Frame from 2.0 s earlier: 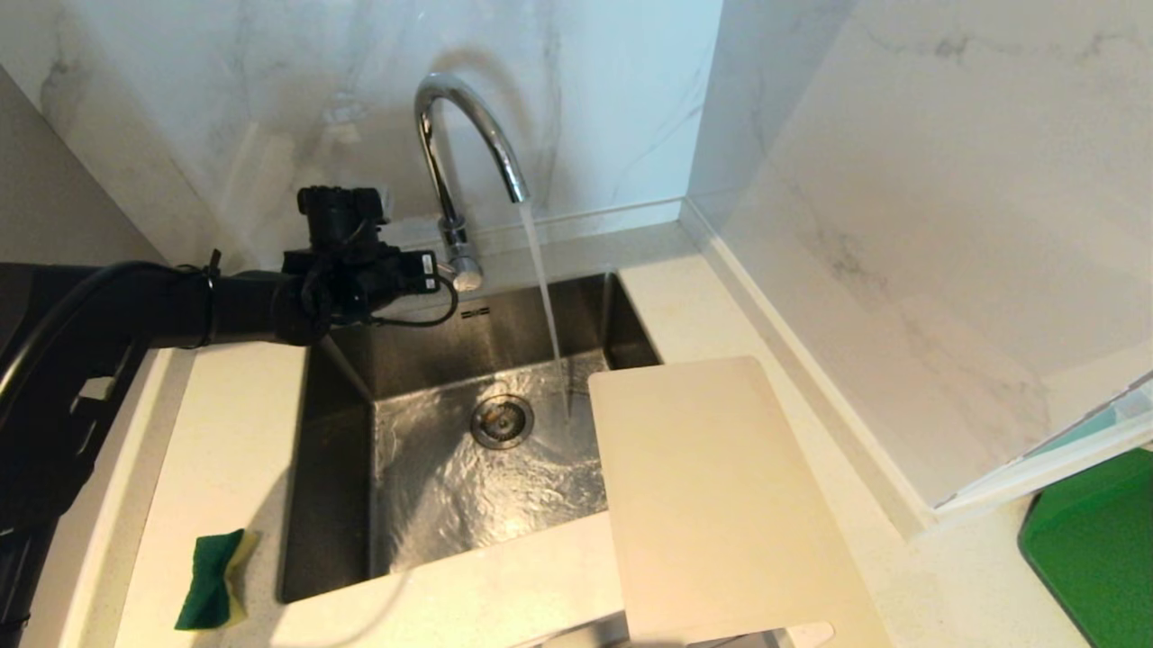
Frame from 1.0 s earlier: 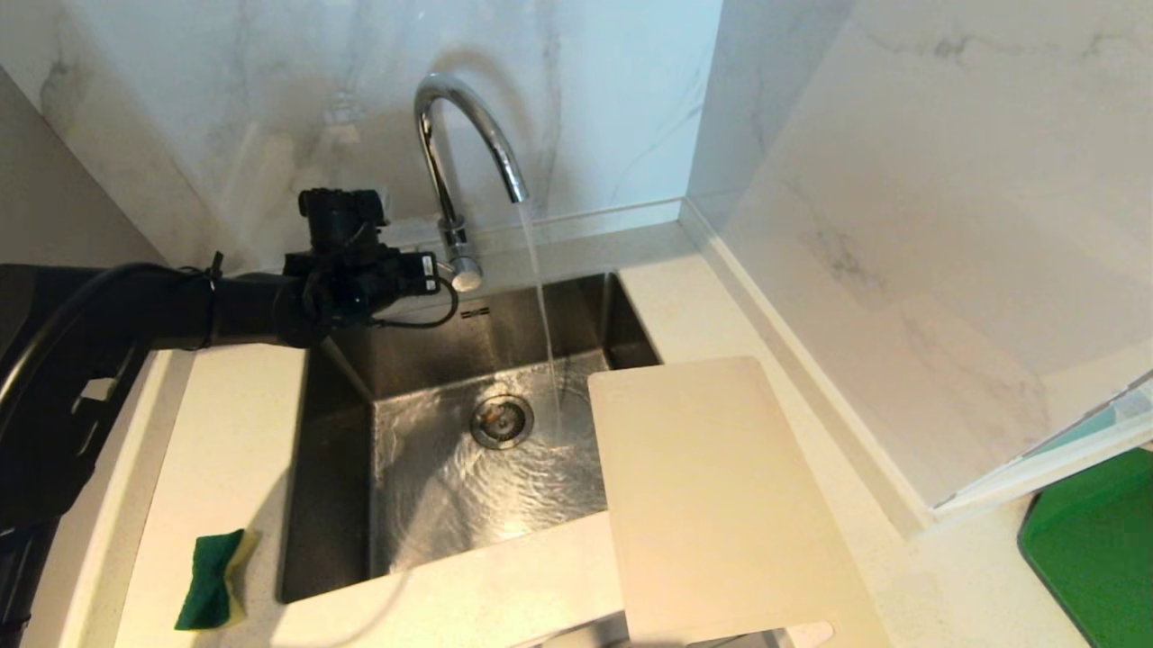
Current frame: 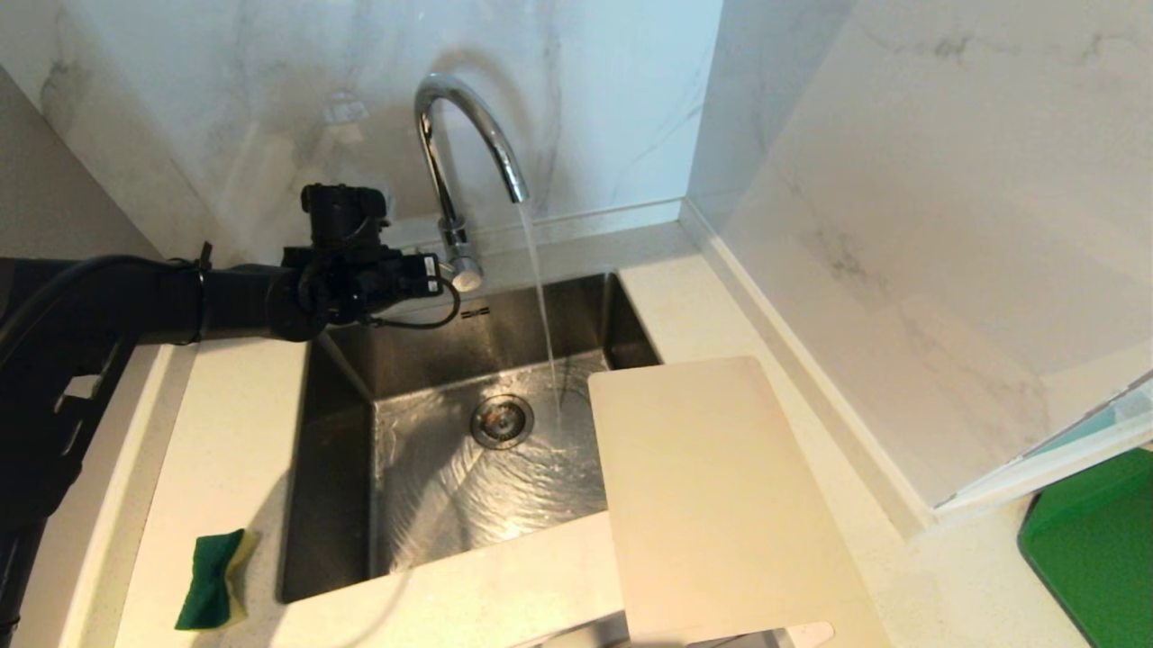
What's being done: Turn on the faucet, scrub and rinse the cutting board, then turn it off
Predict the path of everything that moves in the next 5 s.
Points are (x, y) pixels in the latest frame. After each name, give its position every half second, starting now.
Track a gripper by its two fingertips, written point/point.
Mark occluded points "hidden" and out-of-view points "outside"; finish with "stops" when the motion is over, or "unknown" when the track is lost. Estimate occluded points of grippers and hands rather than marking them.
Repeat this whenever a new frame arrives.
robot's left gripper: (420, 270)/(421, 270) (421, 267)/(422, 267) (420, 264)/(422, 264) (423, 261)/(425, 261) (422, 252)/(423, 252) (424, 258)/(425, 258) (418, 256)/(420, 256) (420, 240)/(421, 239) (396, 235)/(398, 235) (286, 251)/(287, 251) (99, 285)/(101, 285)

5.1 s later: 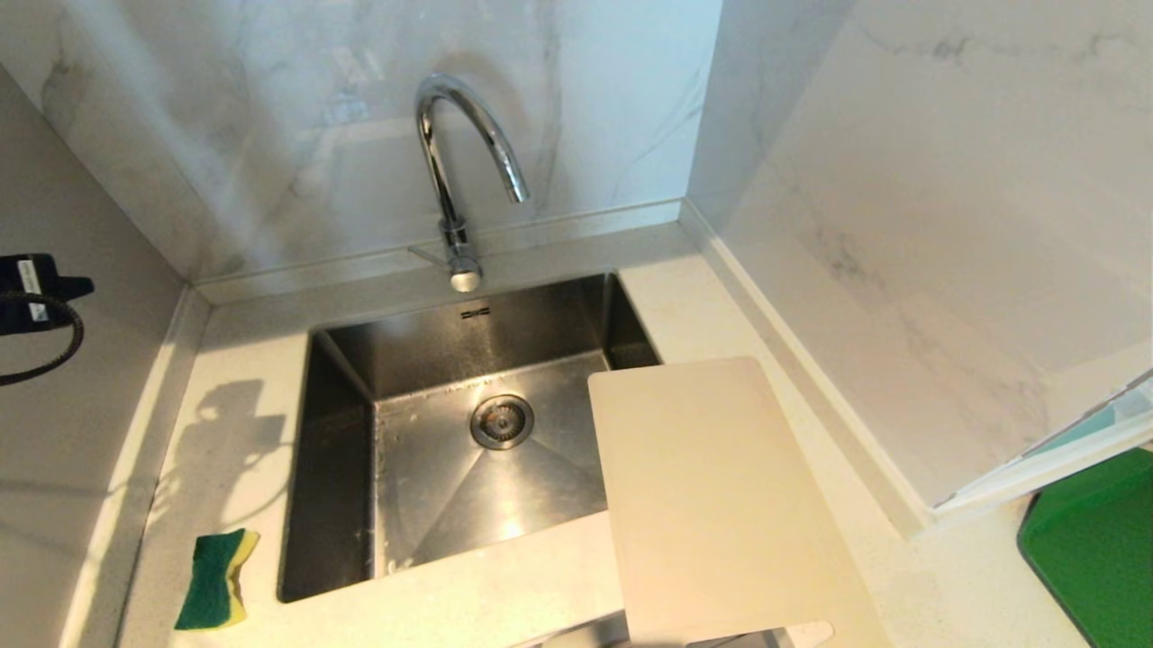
robot's left gripper: (82, 293)/(84, 293) (39, 400)/(42, 399) (50, 534)/(52, 534) outside outside outside outside outside outside outside outside

